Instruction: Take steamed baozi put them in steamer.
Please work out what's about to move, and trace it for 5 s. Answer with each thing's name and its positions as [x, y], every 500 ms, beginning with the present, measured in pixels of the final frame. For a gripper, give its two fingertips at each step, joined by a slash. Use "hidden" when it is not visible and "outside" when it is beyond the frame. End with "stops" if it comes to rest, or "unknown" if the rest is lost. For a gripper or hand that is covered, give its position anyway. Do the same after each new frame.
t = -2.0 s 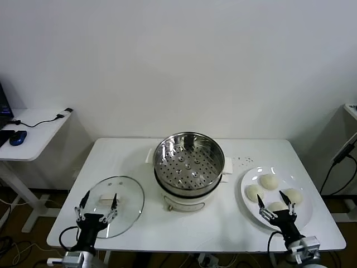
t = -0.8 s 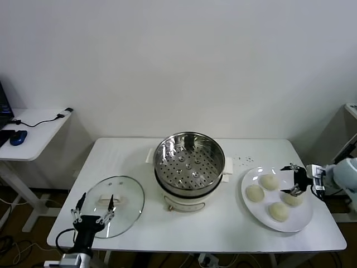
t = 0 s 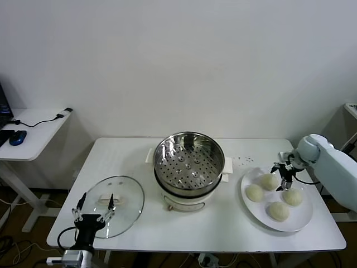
white baozi: [269, 181] [268, 181] [257, 161] [246, 140] [223, 132] [191, 143] [188, 151] stops
robot's left gripper: [84, 194]/[110, 195] [82, 198]/[108, 198] [82, 200]/[108, 199] [83, 203]/[109, 203] [83, 206]/[109, 206] [83, 206]/[109, 207] [84, 207]/[110, 207] [84, 207]/[110, 207] [86, 206]/[112, 206] [88, 202]/[114, 203] [89, 204]/[114, 205]
robot's right gripper: [271, 172]/[276, 190] [270, 174]/[274, 191] [270, 174]/[274, 187] [250, 136]/[260, 148] [202, 124]/[217, 131] [182, 144]/[197, 145] [181, 151]/[196, 152] [180, 144]/[199, 146] [210, 124]/[226, 138] [259, 152]/[265, 171] [263, 179]/[268, 198]

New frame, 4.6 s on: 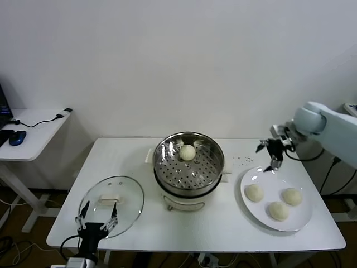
white baozi: [255, 193] [255, 193] [255, 193] [255, 188] [254, 175] [231, 140] [191, 134] [172, 152] [171, 163] stops
robot's left gripper: [88, 202]/[114, 203] [88, 204]/[114, 205] [89, 205]/[114, 206] [88, 205]/[114, 206] [88, 205]/[114, 206] [95, 204]/[120, 206] [95, 205]/[120, 207] stops
robot's right gripper: [262, 161]/[268, 180] [262, 181]/[266, 199] [255, 185]/[258, 203] [256, 187]/[257, 200] [254, 170]/[256, 182] [227, 129]/[228, 141] [184, 132]/[185, 144] [172, 151]/[173, 163] [172, 158]/[173, 173] [175, 152]/[176, 169] [213, 142]/[218, 161]

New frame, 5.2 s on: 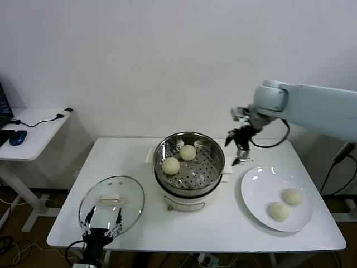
white baozi: [278, 211] [278, 211] [278, 211] [278, 211] [278, 211] [277, 206] [243, 175] [209, 143] [192, 168] [188, 181] [187, 182]
robot's left gripper: [94, 207]/[119, 209] [92, 209]/[117, 211] [92, 211]/[117, 213] [91, 212]/[117, 214] [92, 213]/[117, 214] [93, 213]/[118, 215] [94, 214]/[119, 216] [93, 215]/[118, 217] [89, 218]/[114, 220] stops
robot's right gripper: [235, 150]/[241, 170] [271, 188]/[277, 209] [282, 197]/[289, 218] [278, 201]/[284, 221] [278, 204]/[283, 220] [275, 196]/[281, 211] [246, 147]/[259, 158] [198, 143]/[214, 147] [181, 173]/[197, 174] [179, 185]/[197, 185] [180, 171]/[202, 173]

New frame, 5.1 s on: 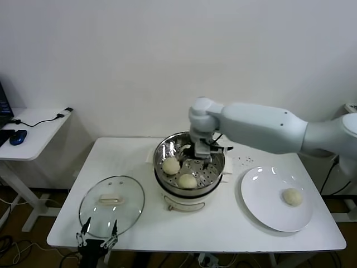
white baozi: [292, 197] [292, 197] [292, 197] [292, 197] [292, 197] [290, 195] [282, 182] [250, 144] [219, 147] [205, 158] [204, 164]
robot's left gripper: [89, 218]/[115, 220] [90, 216]/[116, 218] [90, 217]/[116, 220] [92, 219]/[117, 222] [91, 221]/[117, 223] [91, 221]/[116, 224] [92, 220]/[118, 223] [98, 216]/[123, 220] [101, 212]/[126, 216] stops
robot's right gripper: [184, 163]/[206, 167] [230, 134]/[244, 151] [282, 165]/[288, 185] [300, 183]/[305, 203] [294, 187]/[298, 206] [293, 190]/[296, 204] [286, 178]/[288, 190] [248, 132]/[248, 144] [214, 134]/[215, 146] [206, 153]/[208, 165] [206, 158]/[208, 174]

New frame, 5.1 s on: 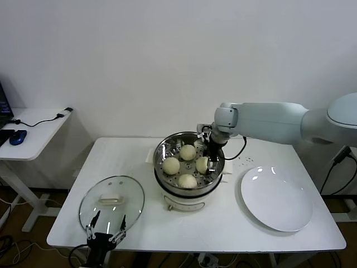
glass lid with white handle: [112, 207] [112, 207] [112, 207] [112, 207] [112, 207] [112, 207] [112, 207] [111, 206] [109, 202] [103, 198] [94, 183]
robot's left gripper: [99, 212]/[124, 215] [99, 212]/[123, 215] [98, 210]/[123, 214] [94, 210]/[119, 214] [85, 204]/[110, 212] [96, 193]/[106, 207] [103, 189]/[110, 203] [104, 181]/[110, 195] [105, 180]/[109, 188] [103, 180]/[103, 181] [91, 166]/[92, 167]
robot's right gripper: [206, 157]/[208, 174] [209, 145]/[210, 163] [211, 125]/[208, 145] [221, 122]/[208, 138] [235, 134]/[217, 145] [266, 158]/[246, 162] [282, 167]/[261, 169] [290, 173]/[268, 174] [292, 175]/[270, 175] [295, 176]/[272, 175] [296, 172]/[273, 172]

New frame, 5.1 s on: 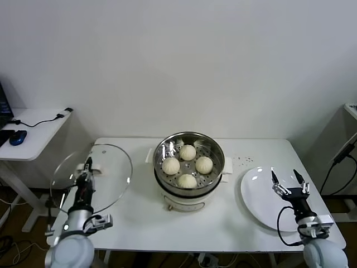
glass lid with white handle: [91, 180] [112, 157] [146, 157] [181, 157] [193, 159] [190, 160] stops
robot's left gripper: [89, 161]/[90, 162] [104, 137]/[105, 138] [155, 130]/[156, 132] [188, 135]/[188, 136] [191, 138]/[191, 139] [189, 139]/[189, 141] [187, 141]/[187, 142] [187, 140]/[187, 149] [173, 137]/[177, 154] [120, 145]/[136, 160] [92, 164]/[118, 170]
robot's right gripper: [295, 170]/[272, 171] [289, 163]/[267, 165] [293, 163]/[271, 165] [297, 165]/[275, 167] [297, 166]/[275, 168] [297, 167]/[275, 168] [296, 168]/[274, 169] [298, 169]/[276, 170] [299, 169]/[277, 170] [297, 171]/[276, 173] [294, 176]/[272, 178]

